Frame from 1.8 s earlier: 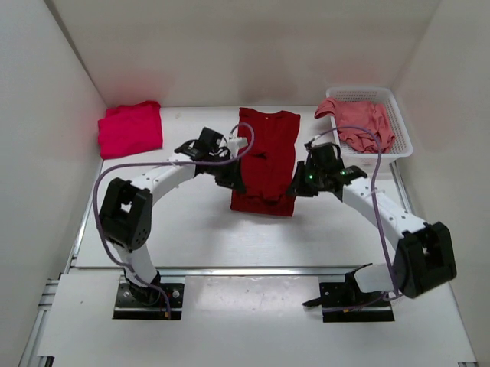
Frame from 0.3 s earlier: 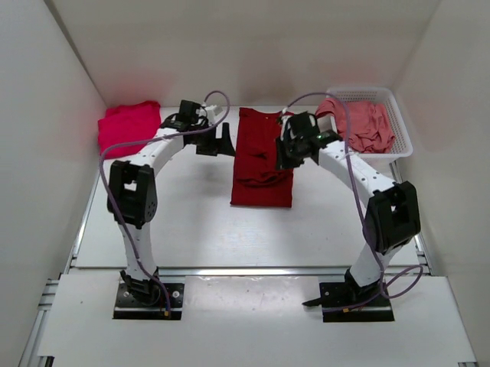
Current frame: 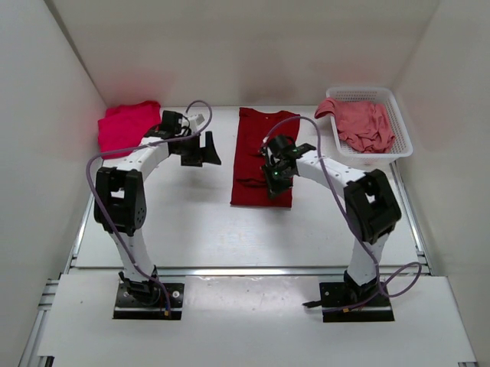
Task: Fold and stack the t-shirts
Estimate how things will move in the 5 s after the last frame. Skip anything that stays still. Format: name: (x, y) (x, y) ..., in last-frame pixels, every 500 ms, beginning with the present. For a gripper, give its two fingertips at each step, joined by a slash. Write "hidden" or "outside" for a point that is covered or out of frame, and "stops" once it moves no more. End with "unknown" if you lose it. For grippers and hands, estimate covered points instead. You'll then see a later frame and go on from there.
dark red t-shirt: (265, 158) (265, 158) (265, 158) (265, 158) (265, 158) (265, 158) (264, 159) (258, 172) (247, 190) stops
left gripper: (201, 167)/(221, 164) (199, 171)/(219, 168) (202, 175)/(222, 174) (215, 183)/(234, 188) (227, 198)/(242, 202) (234, 204)/(240, 205) (236, 207)/(239, 206) (225, 217)/(227, 216) (207, 227)/(209, 226) (207, 200)/(210, 198) (221, 172)/(223, 170)
right gripper: (270, 196)/(273, 197) (266, 177)/(268, 177) (265, 162)/(268, 162) (274, 173)/(280, 175) (280, 207)/(293, 211) (281, 205)/(292, 209) (283, 207)/(287, 209) (276, 220)/(278, 221) (264, 234)/(267, 236) (263, 211)/(266, 213) (274, 180)/(276, 182)

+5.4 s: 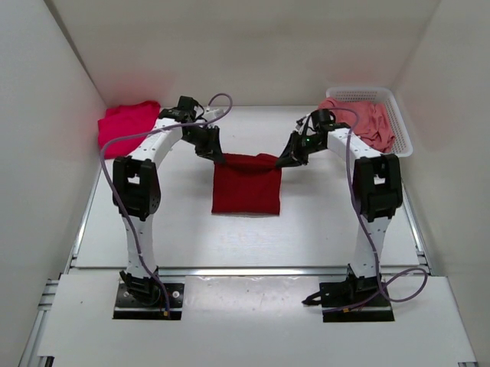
dark red t-shirt: (247, 185) (244, 182) (242, 180) (242, 180) (237, 176) (226, 166) (215, 156) (196, 143) (161, 131) (134, 133) (124, 135)
left gripper: (224, 164)/(226, 162) (215, 154)/(219, 153) (211, 158)/(217, 158) (204, 167)/(215, 169) (191, 162)/(207, 163) (190, 155)/(201, 156) (188, 149)/(195, 148) (180, 139)/(183, 138) (151, 127)/(154, 127) (114, 130)/(117, 129) (102, 128)/(130, 130)
right gripper: (274, 165)/(276, 167) (266, 160)/(268, 161) (263, 157)/(265, 157) (265, 157)/(269, 159) (269, 157)/(275, 160) (281, 159)/(285, 161) (293, 161)/(296, 163) (300, 163)/(303, 165) (299, 166)/(302, 169) (297, 167)/(302, 170) (331, 126)/(342, 133)

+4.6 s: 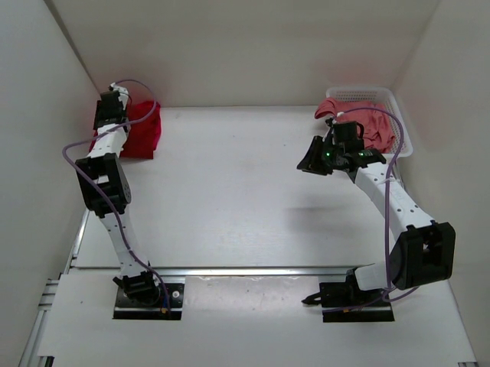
salmon pink t-shirt: (361, 125) (361, 125) (361, 125) (359, 125) (369, 100) (317, 89) (252, 158) (234, 188) (234, 188) (236, 189) (252, 180)
left gripper: (108, 130)/(111, 129) (101, 127)/(134, 131) (161, 165)/(181, 170) (160, 171)/(180, 177) (158, 172)/(178, 177) (146, 169)/(167, 171) (141, 167)/(162, 170) (128, 177)/(151, 175) (122, 187)/(144, 182) (120, 187)/(140, 181) (159, 187)/(174, 182)
right gripper: (297, 167)/(302, 171) (338, 118)/(349, 127) (359, 124)/(373, 124) (362, 139)/(368, 140) (381, 86)/(384, 87) (333, 40)/(335, 42) (294, 103)/(308, 107) (211, 202)/(228, 193) (174, 227)/(188, 218) (198, 233)/(201, 234) (256, 200)/(258, 201)

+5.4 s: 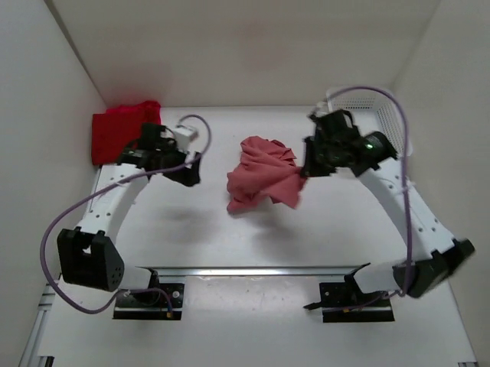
salmon pink t-shirt: (265, 174) (299, 191) (298, 190) (279, 142) (262, 103) (250, 138) (243, 156) (242, 161) (243, 173) (244, 185) (243, 196)
left gripper: (189, 187)/(200, 182) (248, 229)/(264, 208) (273, 242)/(292, 223) (224, 150)/(234, 140) (182, 82)/(184, 80) (156, 106)/(158, 104) (138, 100)/(141, 98) (141, 108)/(144, 106) (148, 148)/(150, 146) (155, 187)/(157, 185) (154, 213)/(163, 204)
right gripper: (301, 174)/(303, 176) (344, 187)/(345, 189) (340, 193)/(342, 196) (350, 135)/(351, 137) (349, 87)/(351, 89) (339, 108)/(341, 110) (342, 113)/(344, 115) (337, 122)/(339, 124) (324, 163)/(326, 166) (311, 205)/(313, 207) (305, 225)/(312, 228)

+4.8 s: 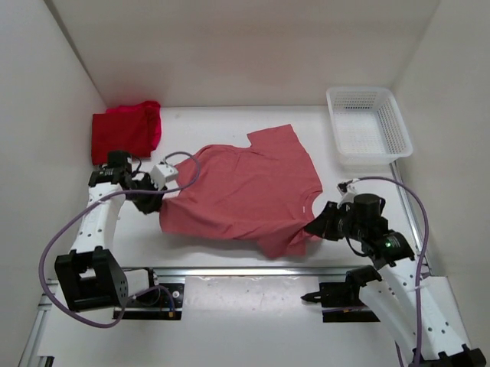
salmon pink t-shirt: (244, 192) (242, 201) (242, 203) (241, 201) (238, 199) (237, 198) (237, 198) (240, 192) (244, 178) (246, 171) (246, 171)
left gripper: (158, 209)/(161, 207) (148, 217)/(166, 199) (177, 183)/(194, 161) (184, 166)/(195, 150) (176, 146)/(181, 142) (177, 142)/(191, 119) (175, 195)/(192, 172) (177, 203)/(194, 180) (181, 181)/(197, 158) (157, 182)/(173, 175) (142, 200)/(163, 203)
right gripper: (304, 228)/(305, 230) (306, 222)/(321, 226) (309, 193)/(316, 195) (308, 185)/(311, 186) (310, 172)/(313, 173) (306, 152)/(317, 153) (292, 194)/(304, 194) (285, 199)/(303, 199) (286, 171)/(307, 171) (294, 184)/(315, 186) (297, 227)/(320, 232)

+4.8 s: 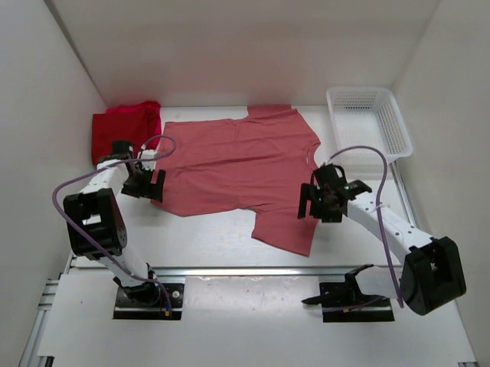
salmon pink t-shirt: (246, 171) (246, 171) (246, 171) (245, 163) (244, 159) (244, 159) (245, 159) (239, 163) (236, 166) stops
left gripper: (141, 197)/(162, 202) (144, 204)/(166, 206) (157, 203)/(160, 203) (161, 183)/(171, 182) (155, 173)/(170, 174) (159, 177)/(173, 178) (170, 182)/(175, 182) (160, 192)/(162, 192) (150, 207)/(158, 206) (149, 211)/(161, 211) (151, 199)/(162, 201)
right gripper: (299, 218)/(322, 222) (296, 243)/(319, 250) (299, 245)/(302, 246) (300, 201)/(302, 202) (301, 170)/(304, 171) (300, 170)/(302, 172) (299, 171)/(301, 172) (305, 179)/(308, 180) (307, 191)/(309, 192) (305, 197)/(307, 198) (305, 195)/(307, 197)

